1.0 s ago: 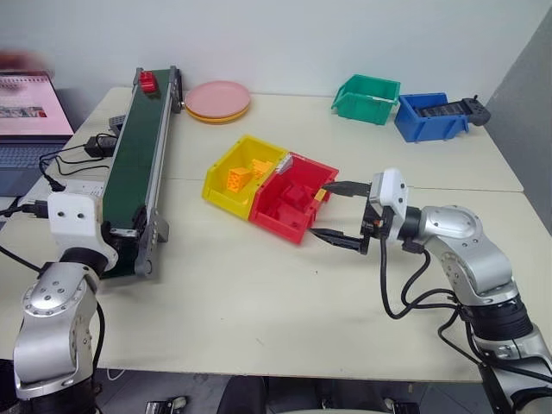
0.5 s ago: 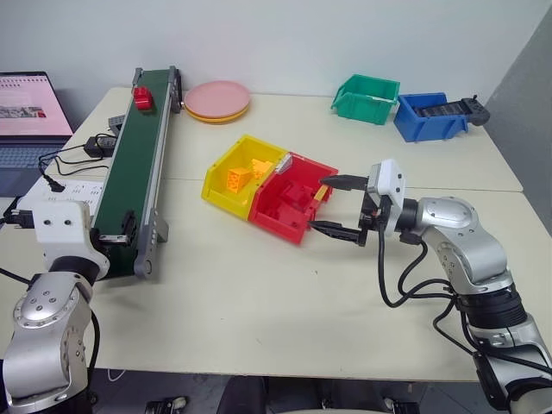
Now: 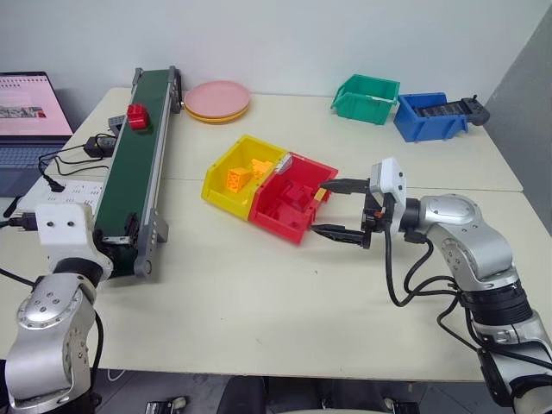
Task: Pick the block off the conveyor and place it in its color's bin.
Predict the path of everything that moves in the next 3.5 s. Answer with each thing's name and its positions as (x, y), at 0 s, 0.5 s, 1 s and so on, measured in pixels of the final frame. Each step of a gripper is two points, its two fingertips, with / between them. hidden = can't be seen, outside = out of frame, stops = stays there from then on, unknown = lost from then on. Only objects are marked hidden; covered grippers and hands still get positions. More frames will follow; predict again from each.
red block: (138, 116) (130, 141) (122, 167) (113, 199) (122, 223) (193, 186) (280, 182) (284, 191)
left gripper: (78, 214)/(133, 213) (79, 200)/(135, 199) (76, 200)/(132, 199) (81, 210)/(132, 208) (107, 221)/(136, 217) (181, 181)/(207, 182) (273, 171)/(295, 183) (278, 167)/(308, 188)
right gripper: (319, 185)/(310, 227) (315, 188)/(306, 230) (314, 192)/(307, 235) (315, 194)/(309, 239) (315, 195)/(310, 241) (329, 190)/(321, 235) (357, 188)/(342, 230) (362, 187)/(345, 230)

